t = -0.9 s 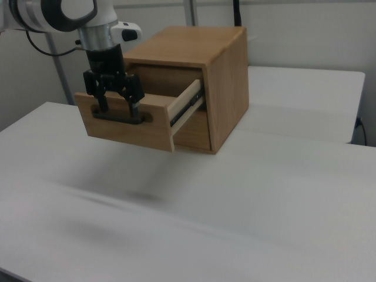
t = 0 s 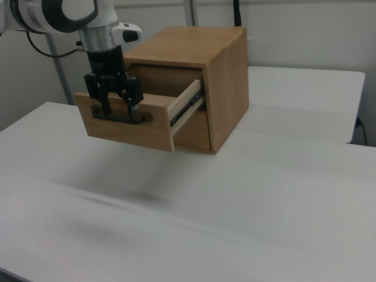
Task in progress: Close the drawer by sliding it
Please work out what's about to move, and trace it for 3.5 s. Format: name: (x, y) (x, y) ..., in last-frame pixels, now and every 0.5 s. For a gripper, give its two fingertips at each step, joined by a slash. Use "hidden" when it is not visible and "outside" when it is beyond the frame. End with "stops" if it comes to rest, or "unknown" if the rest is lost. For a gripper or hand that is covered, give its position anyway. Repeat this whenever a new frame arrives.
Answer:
wooden drawer with black handle: (143, 112) (144, 111) (144, 109) (152, 102) (161, 93) (166, 86) stops
gripper: (135, 117)/(110, 114) (116, 133)/(110, 132) (113, 128)/(110, 128) (125, 109)/(123, 109) (145, 95)/(144, 95) (157, 90)/(156, 90) (158, 97)/(153, 97) (135, 116)/(113, 112)

